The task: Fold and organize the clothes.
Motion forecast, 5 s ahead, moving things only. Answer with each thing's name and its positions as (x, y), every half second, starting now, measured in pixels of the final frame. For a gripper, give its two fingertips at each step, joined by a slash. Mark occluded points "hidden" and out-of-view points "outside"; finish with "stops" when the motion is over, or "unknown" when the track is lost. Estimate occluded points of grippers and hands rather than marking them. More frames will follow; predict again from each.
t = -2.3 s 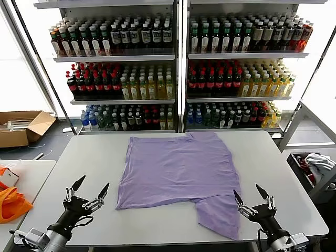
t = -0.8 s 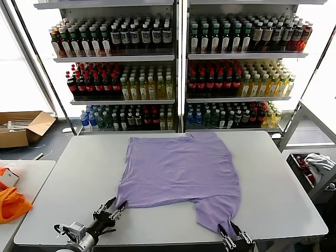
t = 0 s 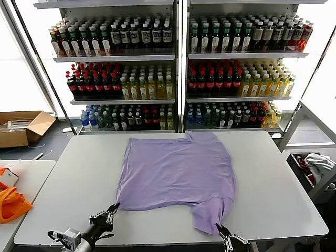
purple T-shirt: (180, 177) (176, 184) (174, 188) (175, 178) (175, 173) (174, 172) (174, 172) (174, 172) (173, 173) (173, 178) (169, 191)
robot's left gripper: (117, 203)/(118, 203) (111, 209)/(112, 210) (105, 215)/(106, 216) (107, 195)/(109, 196) (109, 181)/(110, 181) (103, 175)/(112, 177) (101, 184)/(119, 189) (105, 189)/(121, 193) (113, 193)/(118, 195) (112, 198)/(114, 198) (106, 215)/(108, 215)
robot's right gripper: (217, 223)/(215, 224) (224, 230)/(223, 231) (228, 210)/(226, 210) (226, 180)/(225, 180) (216, 166)/(214, 167) (225, 164)/(213, 168) (243, 185)/(223, 188) (233, 193)/(223, 195) (226, 196)/(224, 196) (227, 200)/(225, 200) (233, 217)/(231, 218)

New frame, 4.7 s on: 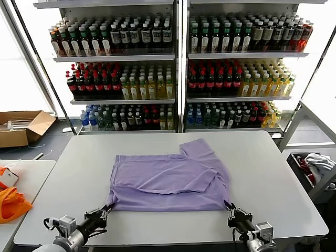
purple T-shirt: (172, 181) (167, 197) (168, 200) (169, 201) (169, 201) (169, 201) (169, 201) (168, 200) (166, 200) (166, 204) (167, 212)
robot's left gripper: (112, 204)/(113, 204) (100, 221)/(102, 221) (83, 217)/(94, 219) (82, 197)/(102, 204) (93, 176)/(109, 182) (104, 167)/(119, 173) (114, 169)/(124, 173) (120, 170)/(121, 171) (115, 166)/(116, 167) (112, 174)/(113, 175) (111, 200)/(113, 201)
robot's right gripper: (229, 206)/(227, 207) (235, 220)/(233, 221) (253, 201)/(238, 204) (241, 171)/(222, 178) (221, 152)/(206, 158) (211, 152)/(197, 158) (200, 155)/(194, 157) (196, 153)/(195, 153) (201, 149)/(200, 149) (217, 172)/(216, 172) (224, 198)/(222, 198)

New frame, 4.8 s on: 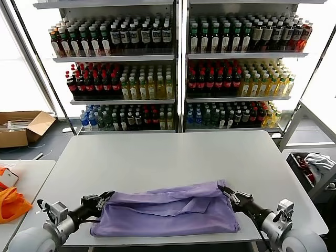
purple T-shirt: (166, 212) (169, 212) (170, 213) (171, 213) (172, 213) (165, 211) (111, 201) (97, 195) (113, 200) (117, 200) (119, 201)
robot's left gripper: (112, 190)/(113, 191) (106, 198)/(111, 202) (88, 194)/(109, 199) (90, 210)/(113, 209) (100, 214)/(111, 213) (102, 208)/(104, 208) (52, 182)/(54, 182) (52, 162)/(54, 162) (103, 176)/(104, 176) (128, 184)/(129, 184) (130, 186)/(136, 188)
robot's right gripper: (220, 193)/(219, 193) (237, 188)/(228, 191) (258, 178)/(236, 184) (261, 176)/(238, 182) (264, 175)/(240, 181) (265, 174)/(241, 179) (265, 172)/(241, 178) (269, 172)/(245, 178) (275, 175)/(251, 180) (276, 177)/(252, 181) (273, 177)/(250, 181)

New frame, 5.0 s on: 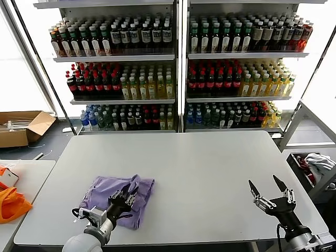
purple T-shirt: (119, 201) (119, 201) (119, 201) (120, 201) (121, 201) (123, 201) (99, 197) (81, 190) (94, 186) (137, 188) (146, 190)
robot's left gripper: (130, 186)/(136, 188) (106, 178)/(125, 182) (73, 180)/(94, 180) (83, 189)/(102, 188) (94, 194)/(106, 193) (100, 193)/(102, 192) (80, 185)/(81, 185) (31, 174)/(33, 173) (99, 174)/(101, 174) (158, 180)/(161, 180) (155, 164)/(169, 164)
robot's right gripper: (273, 177)/(250, 181) (275, 173)/(252, 177) (272, 173)/(249, 177) (273, 173)/(249, 177) (273, 171)/(249, 175) (275, 170)/(251, 175) (273, 169)/(249, 173) (270, 169)/(246, 174) (270, 173)/(246, 178) (262, 181)/(238, 186) (229, 188)/(208, 191)

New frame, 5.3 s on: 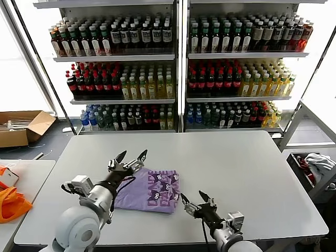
purple T-shirt: (146, 190) (144, 190) (149, 191) (164, 192) (169, 192) (175, 193) (177, 193) (178, 193) stops
robot's left gripper: (130, 154)/(149, 153) (105, 152)/(125, 150) (99, 156)/(120, 154) (99, 157)/(119, 154) (100, 158)/(120, 155) (101, 163)/(121, 159) (105, 164)/(124, 161) (106, 166)/(126, 163) (108, 169)/(128, 165) (108, 168)/(128, 164) (103, 164)/(122, 161)
robot's right gripper: (200, 192)/(181, 195) (168, 195)/(161, 196) (171, 197)/(170, 197) (203, 190)/(201, 191) (214, 176)/(202, 181) (198, 178)/(180, 185) (197, 178)/(178, 183) (179, 165)/(160, 171) (187, 180)/(168, 187) (211, 161)/(190, 166) (270, 161)/(245, 162)

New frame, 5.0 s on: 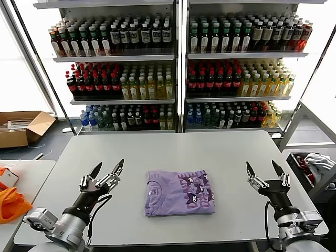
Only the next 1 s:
robot's left gripper: (103, 164)/(122, 161) (92, 162)/(113, 160) (83, 162)/(104, 160)
robot's right gripper: (270, 161)/(245, 162) (289, 167)/(263, 167) (298, 171)/(270, 172)

